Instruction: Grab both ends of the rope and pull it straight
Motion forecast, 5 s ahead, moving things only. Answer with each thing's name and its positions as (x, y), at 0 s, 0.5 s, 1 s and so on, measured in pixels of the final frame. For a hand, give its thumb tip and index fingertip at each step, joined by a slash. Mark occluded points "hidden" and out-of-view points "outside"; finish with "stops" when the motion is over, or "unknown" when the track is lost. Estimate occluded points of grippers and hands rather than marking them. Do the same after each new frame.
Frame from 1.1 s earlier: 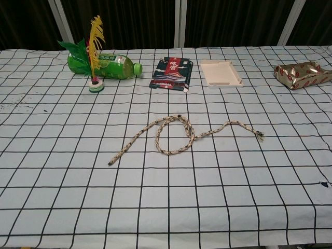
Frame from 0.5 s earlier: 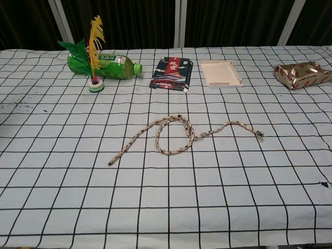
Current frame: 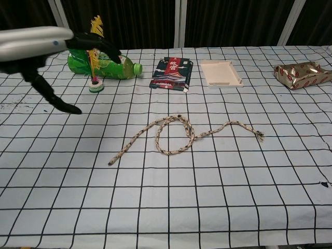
beige braided rope: (181, 135) (181, 135) (180, 135) (179, 133) (177, 131) (177, 131) (177, 131) (177, 131) (175, 131) (172, 132) (172, 132)
left robot hand: (80, 112)/(119, 62) (130, 148)/(169, 104) (130, 158)/(165, 115) (116, 148)/(147, 106) (102, 133)/(127, 94) (113, 130)/(121, 117) (113, 136)/(118, 126) (113, 133)/(116, 127) (111, 131)/(112, 128) (102, 129)/(103, 126) (103, 130)/(104, 127)

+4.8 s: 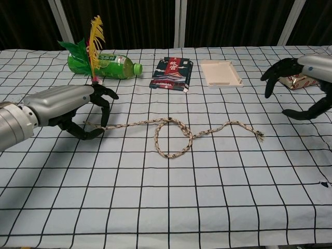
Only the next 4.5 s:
beige braided rope: (172, 132) (172, 132) (172, 132) (172, 131) (173, 130) (177, 121) (174, 97) (171, 122) stops
left robot hand: (102, 130)/(103, 127) (103, 130)/(104, 127) (103, 131)/(104, 127) (103, 131)/(103, 127) (102, 130)/(103, 127) (70, 108)/(71, 104) (34, 102)/(35, 98) (30, 112)/(32, 108) (33, 116)/(34, 112) (34, 118)/(36, 114)
right robot hand: (284, 112)/(267, 96) (246, 122)/(237, 110) (237, 124)/(232, 117) (232, 124)/(229, 120) (231, 119)/(229, 116) (269, 91)/(266, 88) (315, 83)/(312, 79) (311, 102)/(307, 99) (309, 112)/(304, 109) (308, 118)/(302, 115)

